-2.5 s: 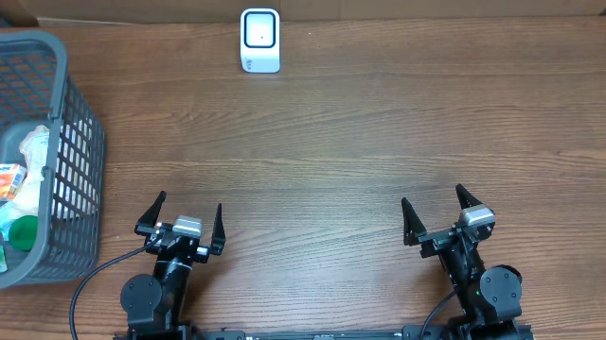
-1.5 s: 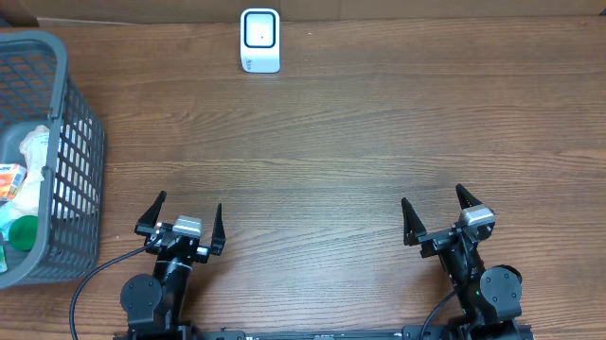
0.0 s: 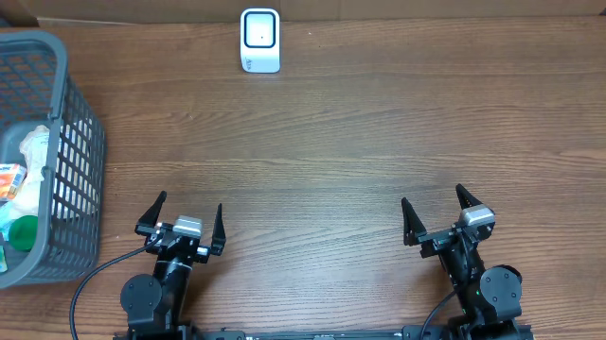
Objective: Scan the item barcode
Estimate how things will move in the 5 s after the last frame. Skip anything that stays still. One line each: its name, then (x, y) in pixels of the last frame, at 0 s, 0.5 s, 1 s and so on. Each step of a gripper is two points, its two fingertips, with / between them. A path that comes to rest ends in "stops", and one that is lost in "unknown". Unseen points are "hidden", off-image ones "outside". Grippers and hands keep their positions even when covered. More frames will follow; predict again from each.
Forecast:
green-lidded jar: (26, 232) (26, 232) (26, 232) (26, 232) (26, 232) (26, 232) (26, 232) (26, 232) (26, 232) hidden (43, 170)
robot's left gripper: (166, 193)/(218, 205) (169, 194)/(220, 204) (162, 158)/(215, 169) (162, 132)/(212, 131) (163, 132)/(209, 124) outside/(32, 123) outside/(17, 184) (16, 260)/(44, 214) (20, 262)/(47, 219) (35, 250)/(50, 227) outside/(3, 155)

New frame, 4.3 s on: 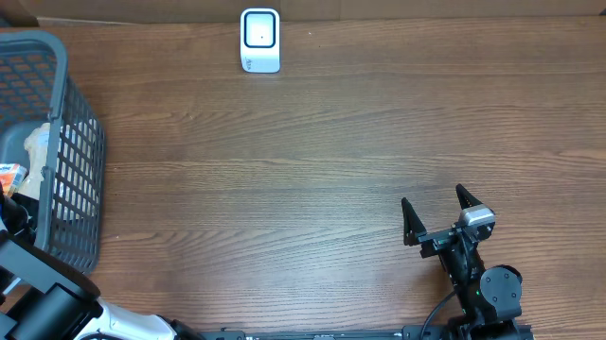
green-lidded jar: hidden (23, 217) (73, 98) (211, 116) (275, 151) (291, 161) (299, 164) stops
robot's left gripper: (33, 249)/(46, 227) (15, 228)/(31, 203) (20, 103)/(43, 78) (200, 111)/(231, 106) (265, 146)/(290, 147) (287, 158)/(311, 161) (283, 145)/(319, 150) (221, 84)/(266, 81) outside/(12, 91) outside (15, 220)/(41, 178)

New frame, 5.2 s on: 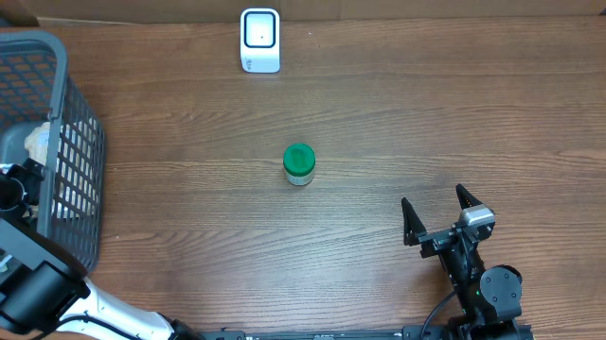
white plastic pouch: (45, 170) (50, 166) (60, 158) (48, 143) (75, 125) (167, 103) (230, 135) (248, 169) (250, 174) stops
orange tissue pack: (9, 181) hidden hidden hidden (18, 159) stops
robot's left gripper: (26, 223)/(54, 183) (39, 200)/(67, 166) (59, 187)/(81, 166) (69, 180)/(70, 180) outside (123, 96)/(123, 96) (220, 158)/(220, 158) (234, 187)/(234, 187) (234, 198)/(256, 181) (215, 182)/(248, 165) (102, 111)/(152, 83)

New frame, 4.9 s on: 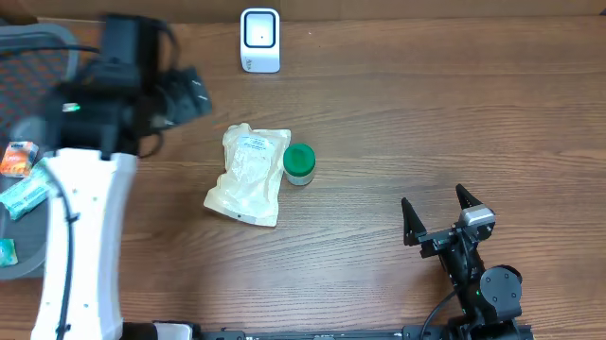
robot's left gripper: (146, 115)/(195, 94) outside outside/(23, 160) (14, 199)/(48, 169) (28, 199)/(56, 177) (50, 193)/(50, 193) (41, 175)/(41, 175) (29, 180)/(56, 160) (38, 200)/(81, 173) (36, 193)/(78, 170) (37, 191)/(72, 173)

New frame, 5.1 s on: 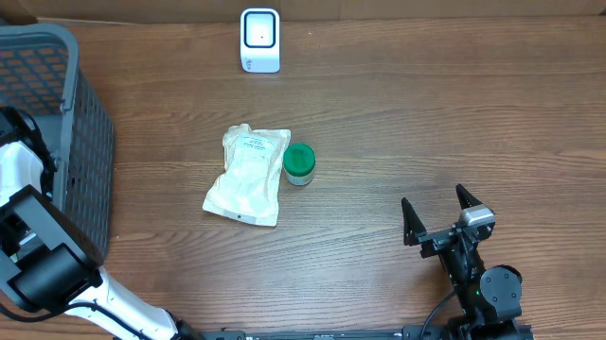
teal wipes packet: hidden hidden (24, 130) (82, 63) (263, 83) (298, 115) (332, 146) (346, 159) stops
robot's left gripper: (40, 194)/(73, 177) (59, 189)/(59, 188) (20, 125)/(20, 125) (93, 72)/(93, 72) (273, 101)/(273, 101) (356, 138)/(356, 138) (344, 139)/(365, 154) (314, 97)/(340, 110) (90, 56)/(128, 49) (3, 119)/(41, 96) outside/(34, 123)

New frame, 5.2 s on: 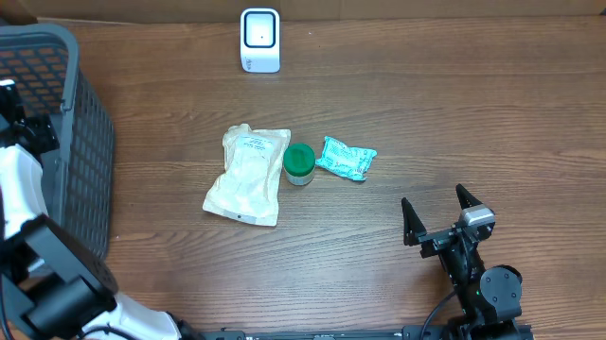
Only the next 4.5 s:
orange tissue pack: hidden hidden hidden hidden hidden (123, 91) (158, 126) (193, 162) (207, 175) (209, 175)
robot's left gripper: outside/(39, 131) (15, 160)/(51, 153) (31, 163)/(32, 163) (35, 165)/(35, 164) (1, 116)/(1, 116) (138, 109)/(139, 109) (197, 157)/(197, 157) (207, 166)/(211, 166) (198, 162)/(228, 157) (129, 102)/(181, 88)

